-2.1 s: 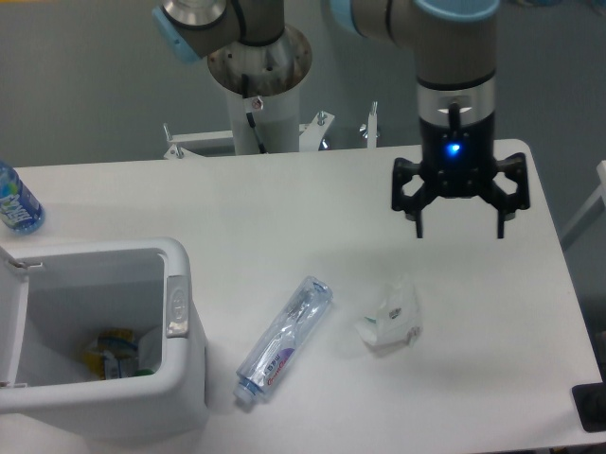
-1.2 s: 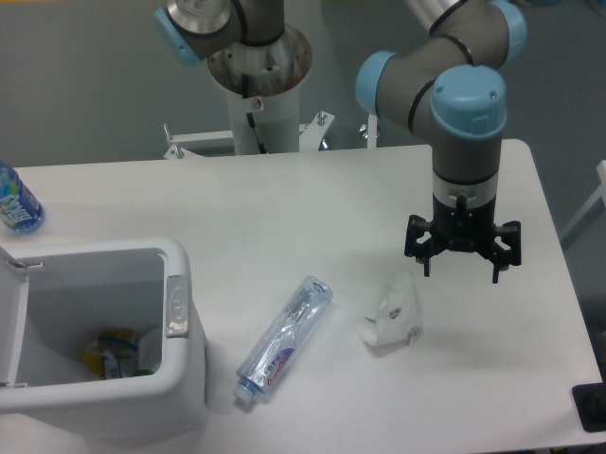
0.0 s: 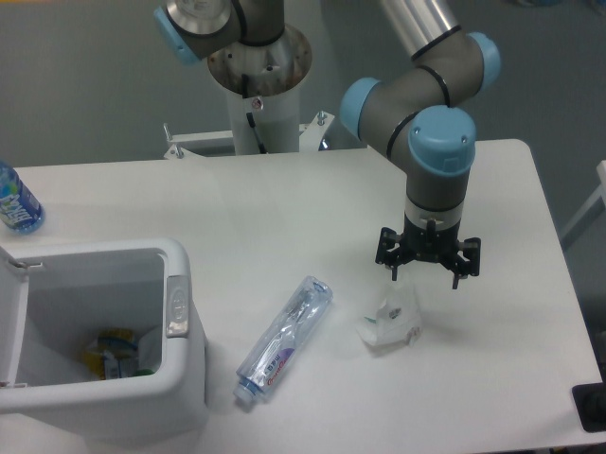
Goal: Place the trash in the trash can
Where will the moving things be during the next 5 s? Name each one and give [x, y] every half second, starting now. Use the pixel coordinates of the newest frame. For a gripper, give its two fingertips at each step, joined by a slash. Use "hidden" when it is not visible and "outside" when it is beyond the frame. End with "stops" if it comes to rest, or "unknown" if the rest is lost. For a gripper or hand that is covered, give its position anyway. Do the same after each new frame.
crumpled white plastic wrapper: [392, 319] [392, 319] [391, 322] [399, 358] [365, 384] [215, 361] [104, 336] [116, 343] stops
gripper: [454, 281]/[398, 274] [425, 303]/[373, 288] [394, 307]/[394, 307] [410, 332]/[410, 332] [391, 359]/[391, 359] [231, 308]/[231, 308] [70, 273]/[70, 273] [143, 263]/[52, 245] [332, 281]/[264, 268] [370, 283]/[315, 267] [342, 303]/[292, 285]

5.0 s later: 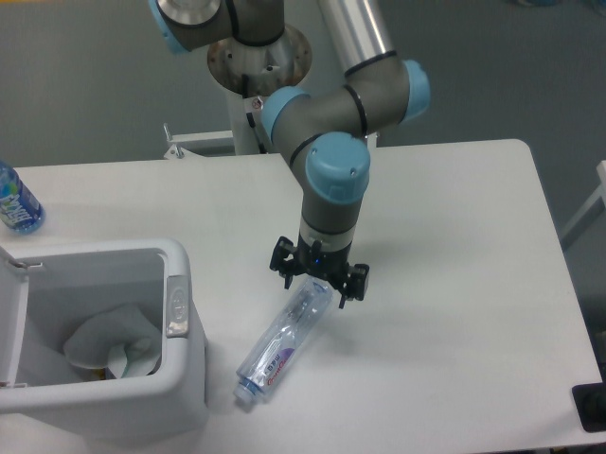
clear plastic bottle: [285, 340] [285, 340] [283, 342] [278, 347] [278, 350] [280, 354] [296, 367] [340, 391] [248, 371] [103, 352] [57, 339]
gripper: [342, 303]/[292, 285] [323, 320]/[277, 300] [318, 324]/[274, 304] [313, 324]/[280, 310] [314, 325]/[282, 311] [312, 325]/[284, 312] [323, 330]/[295, 318] [376, 363]/[337, 356] [311, 332]/[261, 325] [147, 317]/[97, 302] [100, 329]/[56, 311]

